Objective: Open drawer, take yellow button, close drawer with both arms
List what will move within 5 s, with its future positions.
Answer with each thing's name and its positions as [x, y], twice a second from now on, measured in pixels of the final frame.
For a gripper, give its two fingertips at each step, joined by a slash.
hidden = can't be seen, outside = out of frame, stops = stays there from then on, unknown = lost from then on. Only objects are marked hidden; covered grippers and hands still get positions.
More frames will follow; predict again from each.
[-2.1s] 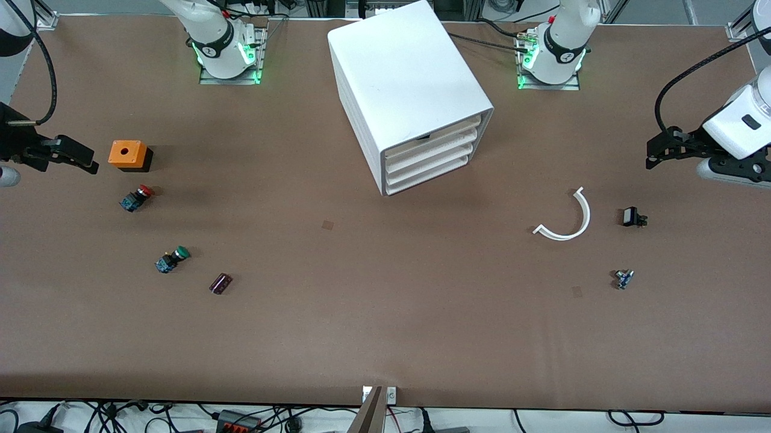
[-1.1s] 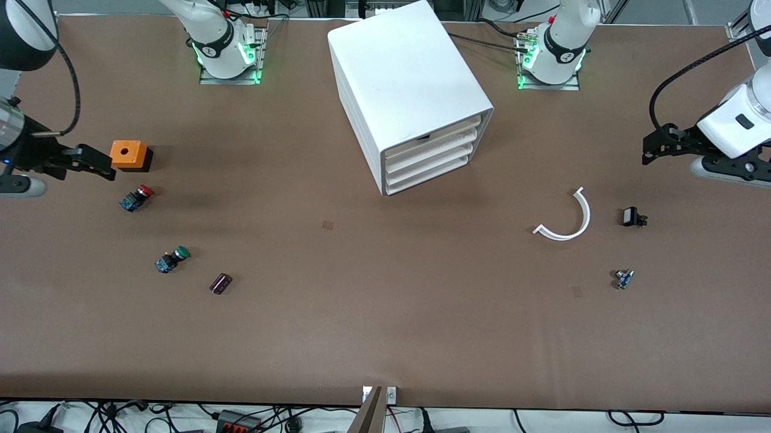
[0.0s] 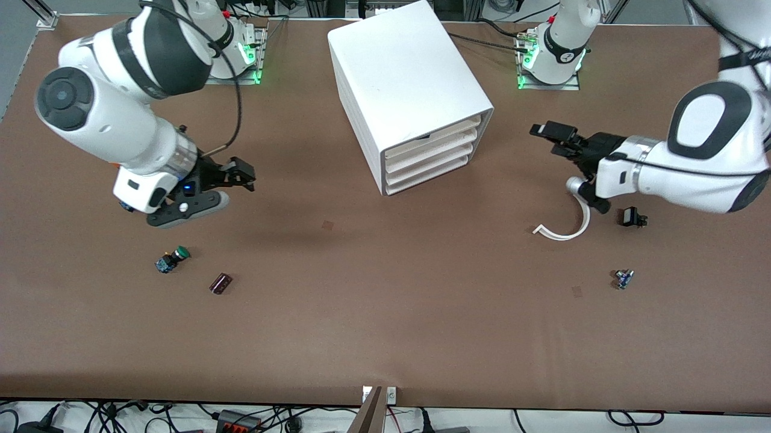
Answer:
white cabinet drawer: [423, 112] [423, 112] [423, 112] [423, 112] [423, 112] [439, 141] [447, 157] stops
yellow push button: hidden hidden hidden hidden hidden [442, 154] [449, 169] stops
robot's left gripper: [530, 130]/[549, 148] [481, 143]/[487, 161] [463, 132]/[464, 145] [450, 127]/[450, 137] [448, 129]/[448, 132] [470, 156]/[470, 160] [481, 175]/[481, 181] [506, 174]/[512, 191] [546, 179]/[569, 190] [576, 190]/[615, 198] [574, 213]/[614, 219]
robot's right gripper: [210, 202]/[250, 188] [271, 200]/[312, 186] [299, 197]/[339, 183] [298, 197]/[338, 184] [298, 197]/[338, 184] [300, 196]/[340, 183] [306, 199]/[347, 185] [359, 191]/[398, 174] [413, 182]/[451, 166] [431, 181]/[466, 166] [439, 183]/[468, 171]

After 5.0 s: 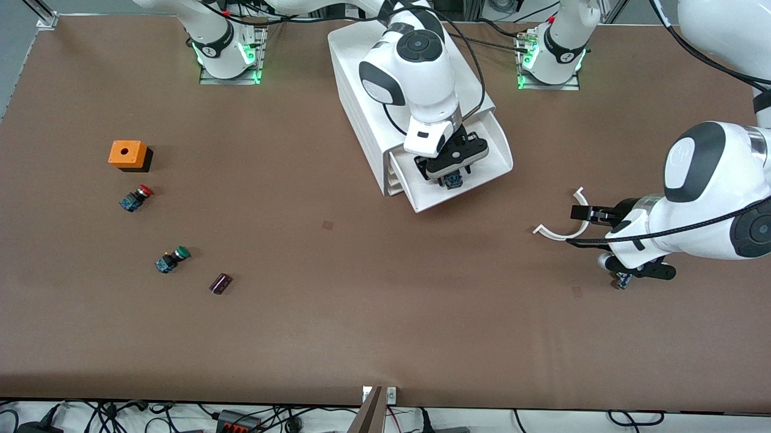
white cabinet drawer: [448, 160] [448, 160] [448, 160] [448, 160] [448, 160] [445, 155] [437, 140] [429, 123] [424, 114] stops
yellow push button: [451, 172] [453, 174] [399, 193] [307, 220] [238, 235] [228, 234] [247, 229] stops
robot's left gripper: [574, 213]/[614, 219] [573, 214]/[613, 219] [565, 217]/[605, 218] [513, 230]/[550, 223] [473, 220]/[507, 212] [454, 196]/[489, 188] [448, 180]/[481, 172] [437, 164]/[470, 156] [431, 154]/[464, 147] [434, 157]/[468, 151] [503, 193]/[542, 190]
robot's right gripper: [440, 183]/[467, 172] [445, 185]/[461, 179] [403, 198]/[421, 193] [290, 234]/[308, 233] [217, 245]/[233, 242] [221, 241]/[235, 238] [243, 236]/[256, 233] [242, 238]/[257, 235] [214, 236]/[249, 233] [145, 225]/[187, 226] [75, 212]/[121, 218]

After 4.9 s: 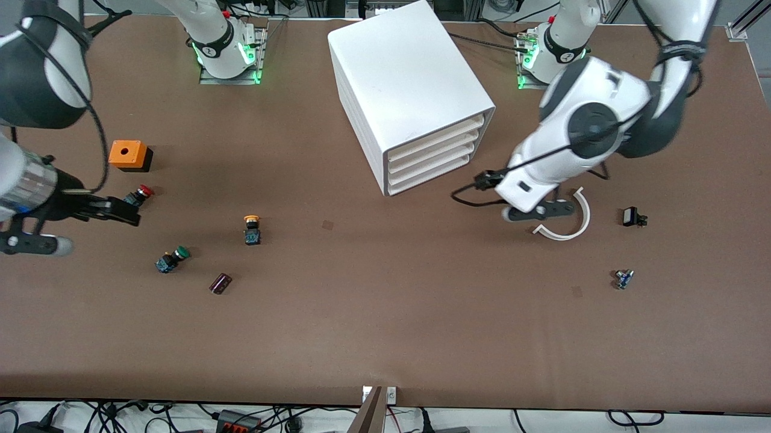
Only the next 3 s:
robot's left gripper: [485, 187]/[523, 183] [574, 196]/[618, 201] [647, 188]/[694, 194] [652, 172]/[698, 175] stops
robot's right gripper: [90, 216]/[135, 221] [10, 195]/[58, 202] [21, 186]/[68, 191] [33, 163]/[79, 168] [36, 157]/[82, 161] stops

